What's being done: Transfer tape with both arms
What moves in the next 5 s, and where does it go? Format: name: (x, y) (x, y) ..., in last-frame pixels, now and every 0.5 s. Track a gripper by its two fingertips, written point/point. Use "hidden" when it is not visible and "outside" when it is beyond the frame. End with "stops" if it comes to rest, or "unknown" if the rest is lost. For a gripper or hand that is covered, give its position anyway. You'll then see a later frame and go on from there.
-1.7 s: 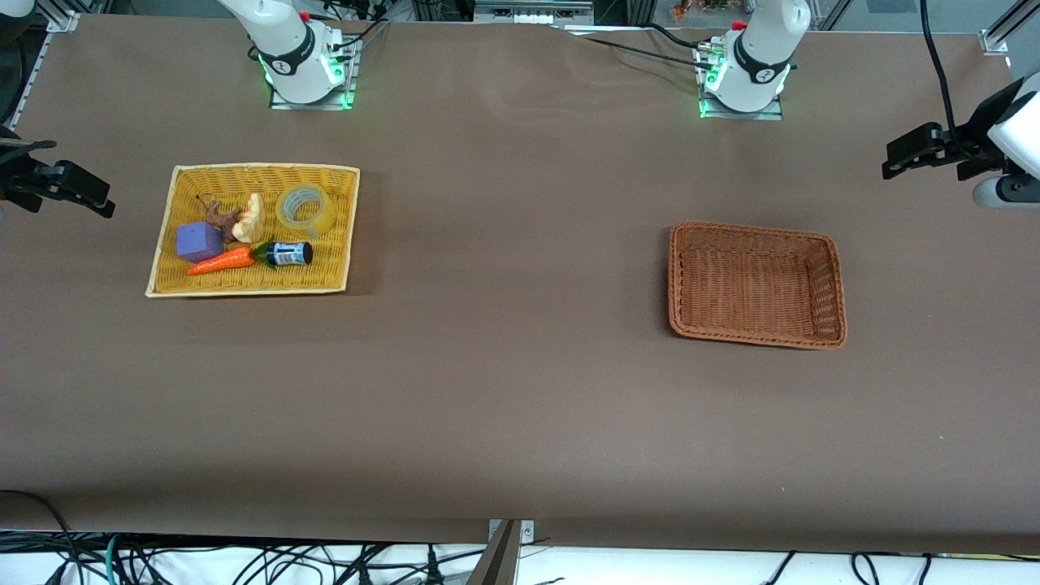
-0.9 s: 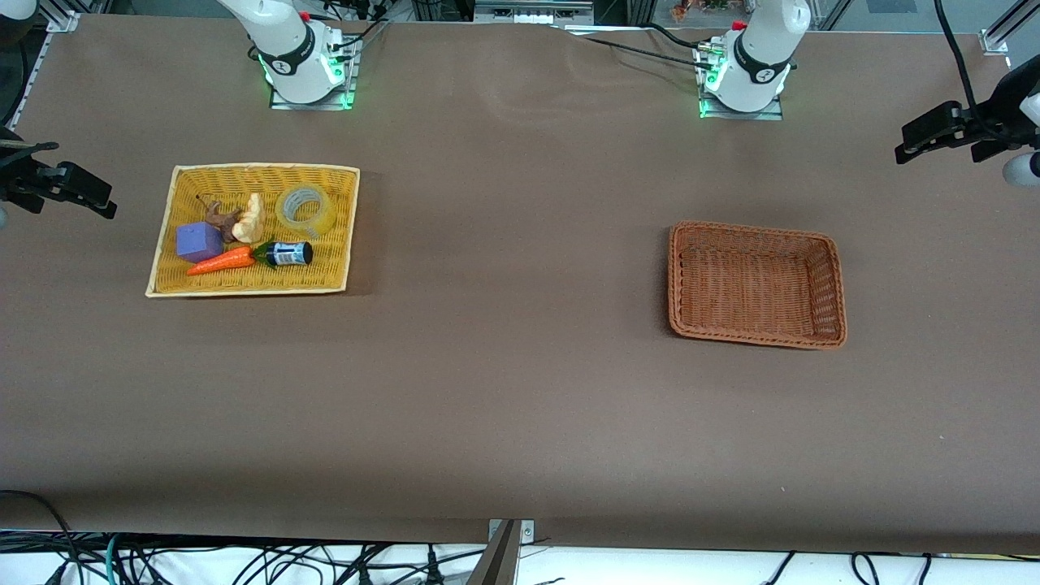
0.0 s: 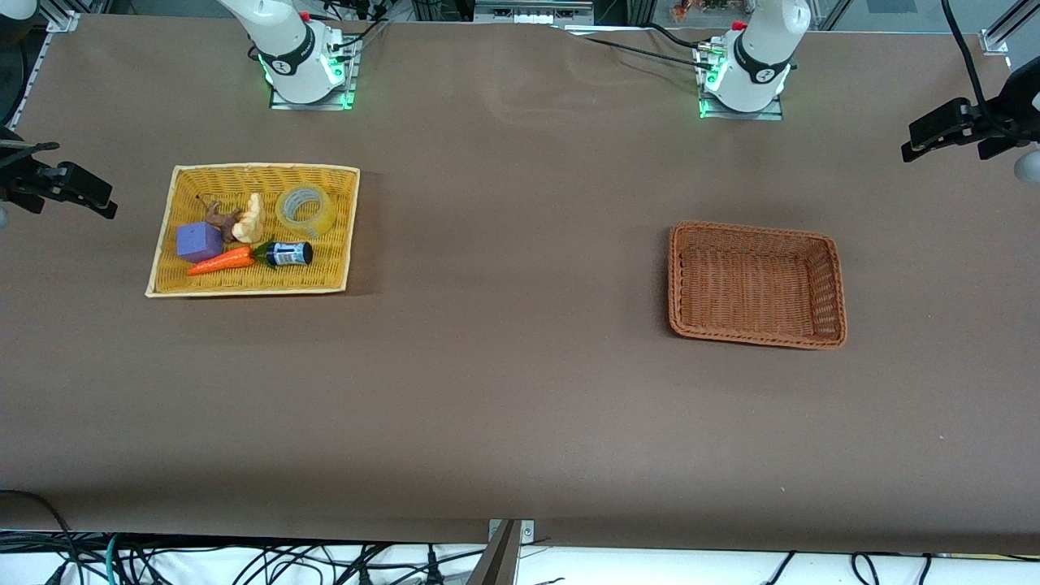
yellow tape roll: (304, 208) (304, 208) (304, 208) (304, 208) (304, 208) (304, 208) (304, 208) (303, 209) (309, 215) (407, 219) (460, 227)
robot's left gripper: (906, 154)/(977, 152) (906, 153)/(976, 152) (907, 153)/(976, 152) (907, 153)/(976, 152) (921, 163)/(988, 159) (867, 179)/(931, 182) (829, 218)/(893, 223) (832, 230)/(893, 232) (811, 206)/(872, 211) (817, 207)/(880, 212) (803, 215)/(864, 220)
robot's right gripper: (44, 207)/(111, 213) (44, 207)/(111, 212) (79, 220)/(142, 224) (203, 236)/(253, 242) (285, 214)/(329, 222) (299, 209)/(338, 216) (308, 210)/(346, 216) (323, 215)/(335, 216) (311, 213)/(320, 214) (415, 209)/(425, 211) (514, 243)/(523, 246)

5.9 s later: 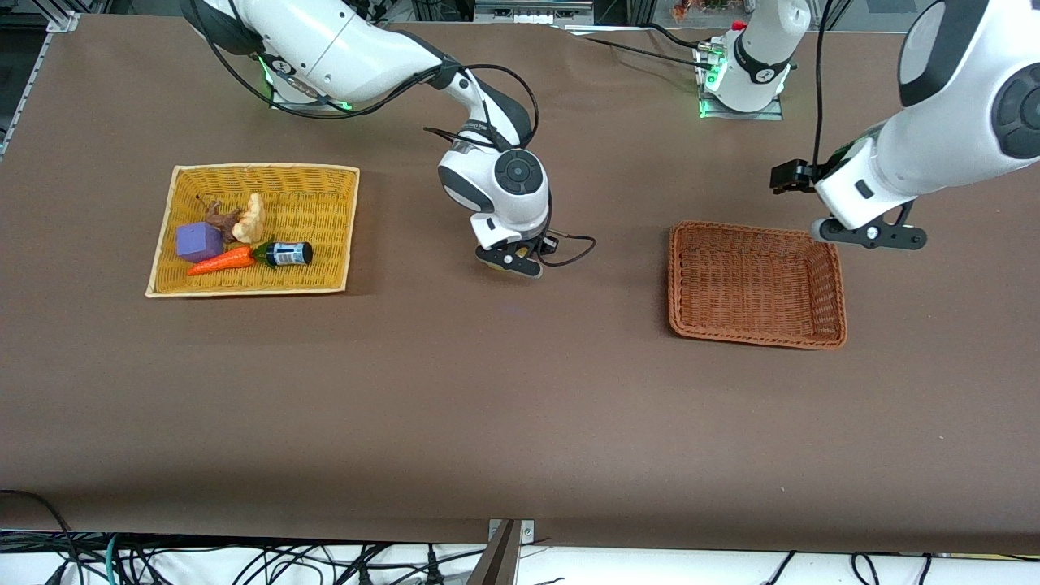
yellow tape roll: (505, 242) (505, 242) (505, 242) (505, 242) (505, 242) (505, 242) (505, 242) (505, 242) (526, 249) (550, 257) (602, 265)
robot's left gripper: (778, 187)/(837, 194) (749, 191)/(805, 201) (724, 190)/(779, 204) (672, 190)/(726, 204) (633, 189)/(687, 202) (607, 201)/(659, 213) (549, 232)/(595, 241) (509, 232)/(550, 238) (512, 241)/(533, 244) (542, 255)/(552, 257) (668, 267)/(680, 268)
robot's right gripper: (521, 250)/(530, 253) (514, 251)/(539, 259) (465, 244)/(511, 252) (274, 277)/(334, 277) (155, 274)/(219, 274) (80, 264)/(145, 264) (45, 211)/(115, 214) (61, 210)/(129, 211) stops

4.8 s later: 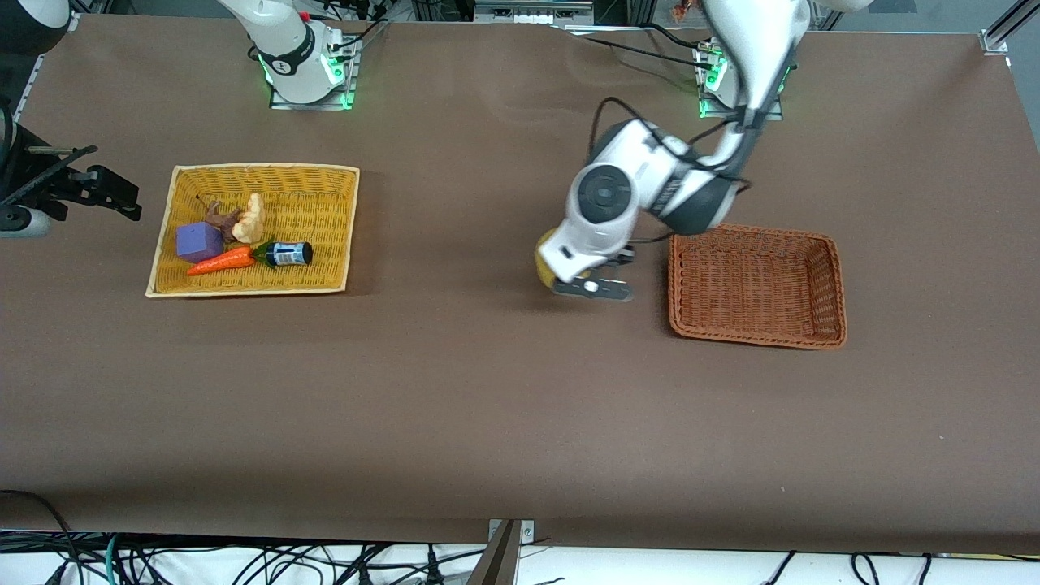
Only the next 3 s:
yellow tape roll: (562, 262) (643, 268) (724, 273) (739, 275) stops
robot's left gripper: (587, 261)/(598, 262) (742, 278)/(754, 279) (760, 281)/(770, 283) (753, 279)/(783, 286) (791, 260)/(844, 272) (847, 212)/(914, 228) (850, 214)/(920, 223)

